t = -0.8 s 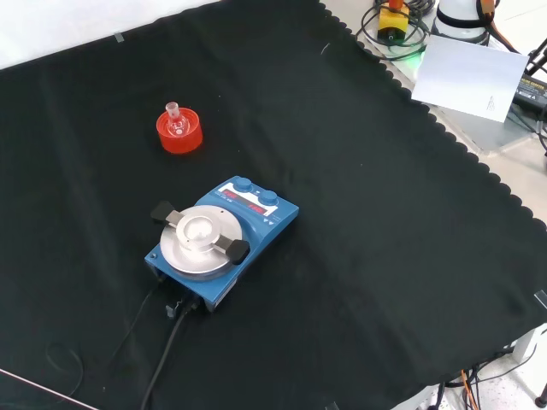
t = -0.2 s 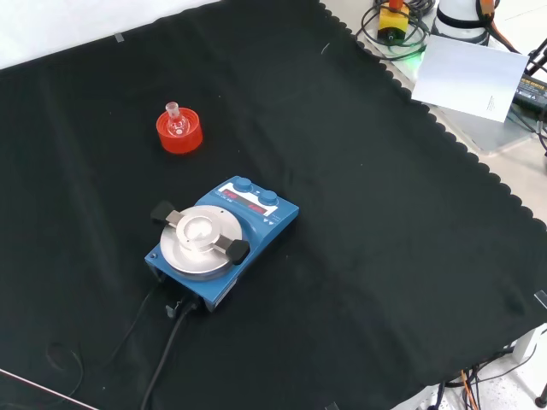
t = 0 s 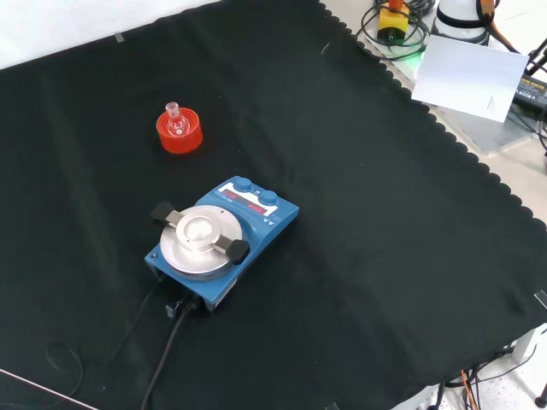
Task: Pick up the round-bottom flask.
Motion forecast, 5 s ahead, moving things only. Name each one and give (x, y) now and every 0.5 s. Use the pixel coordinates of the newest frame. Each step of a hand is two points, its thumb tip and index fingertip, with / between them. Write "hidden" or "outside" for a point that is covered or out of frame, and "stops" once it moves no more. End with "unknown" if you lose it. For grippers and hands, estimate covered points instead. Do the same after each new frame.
white five-fingered robot hand: outside outside outside (241, 23)/(198, 12) (226, 48)/(185, 38) (213, 61)/(171, 49) (203, 73)/(163, 60) (195, 85)/(157, 73) (188, 96)/(152, 83) (183, 103)/(148, 90) (181, 106)/(147, 95)

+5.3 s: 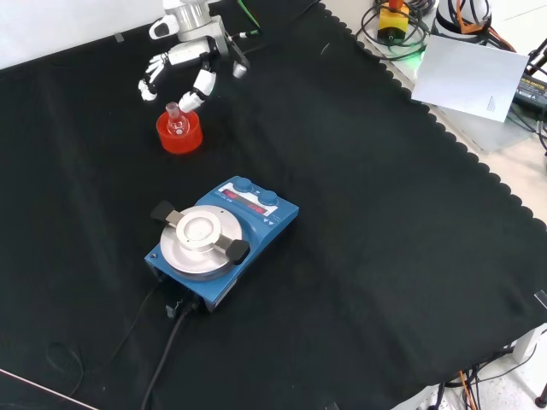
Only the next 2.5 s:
white five-fingered robot hand: (183, 108)/(150, 97) (185, 113)/(152, 104) (186, 116)/(156, 109) (185, 116)/(163, 111) (185, 116)/(168, 109) (185, 111)/(167, 103)

